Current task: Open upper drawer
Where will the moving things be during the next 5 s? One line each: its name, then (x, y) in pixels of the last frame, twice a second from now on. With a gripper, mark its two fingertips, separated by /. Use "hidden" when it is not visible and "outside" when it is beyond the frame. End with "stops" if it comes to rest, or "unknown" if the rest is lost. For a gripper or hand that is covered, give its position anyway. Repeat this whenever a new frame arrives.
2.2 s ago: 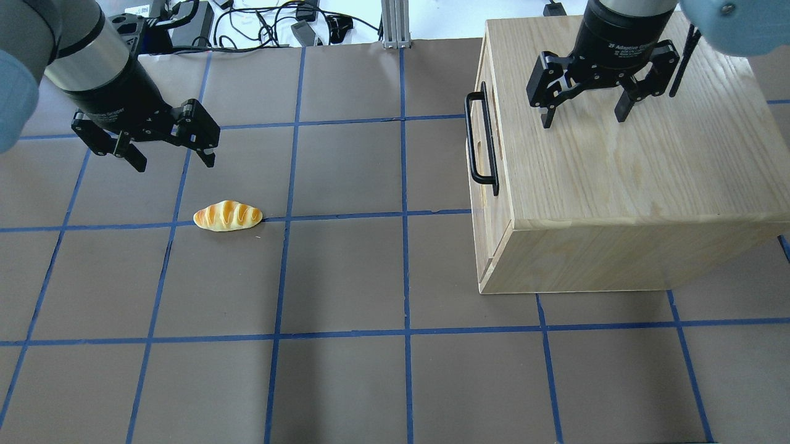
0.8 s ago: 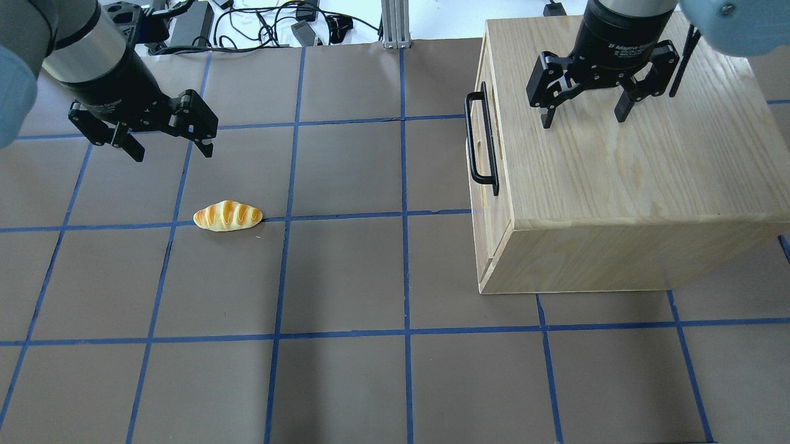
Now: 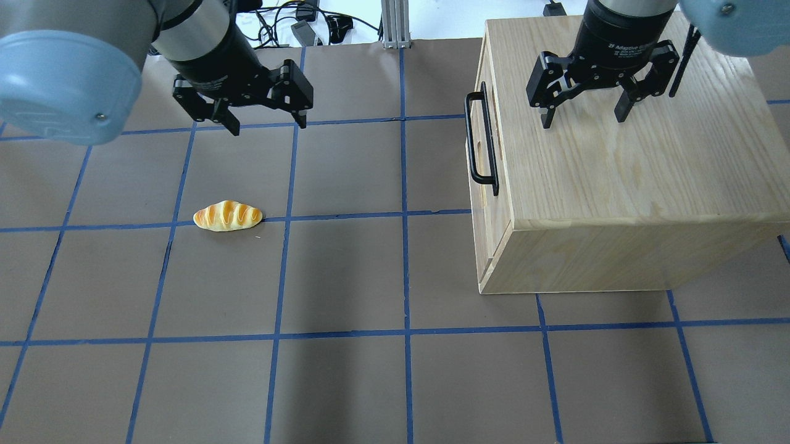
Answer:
robot's left gripper: (237, 130)/(299, 124) (323, 127)/(379, 108) (379, 142)/(431, 115) (408, 142)/(458, 114) (420, 151)/(469, 125) (426, 156)/(475, 132) (426, 159)/(475, 135) (428, 160)/(477, 135) (430, 162)/(479, 137) (428, 163)/(477, 139) (419, 165)/(468, 144)

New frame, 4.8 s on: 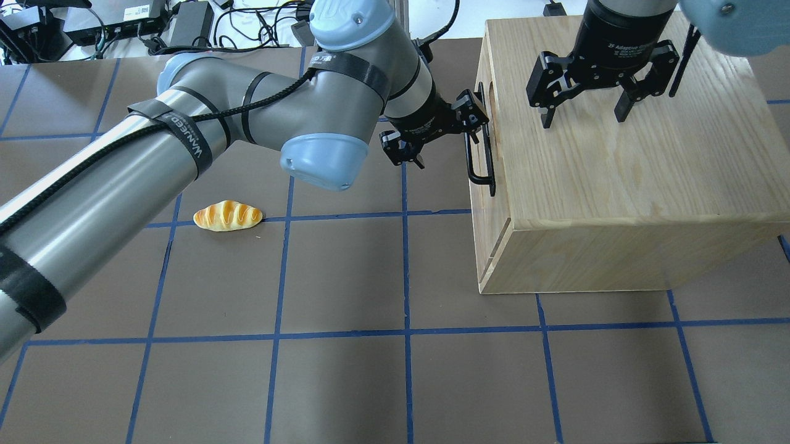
upper wooden drawer with black handle: (490, 143) (486, 144) (483, 145) (479, 146) (474, 146) (469, 146) (463, 147) (458, 147) (455, 147) stops
robot's left gripper: (422, 164)/(471, 142) (414, 165)/(463, 144) (406, 166)/(455, 146) (398, 167)/(447, 146) (387, 170)/(437, 151) (374, 166)/(423, 146) (365, 164)/(414, 144) (354, 163)/(403, 142) (346, 167)/(396, 147) (342, 170)/(392, 151) (335, 172)/(386, 153)

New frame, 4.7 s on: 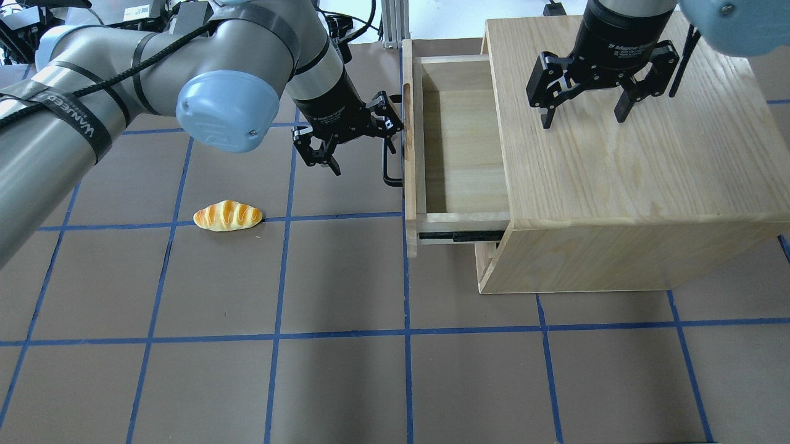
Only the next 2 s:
robot's left gripper: (341, 171)/(391, 151) (331, 173)/(383, 155) (297, 151)/(353, 133) (215, 137)/(278, 123) (134, 132)/(200, 123)

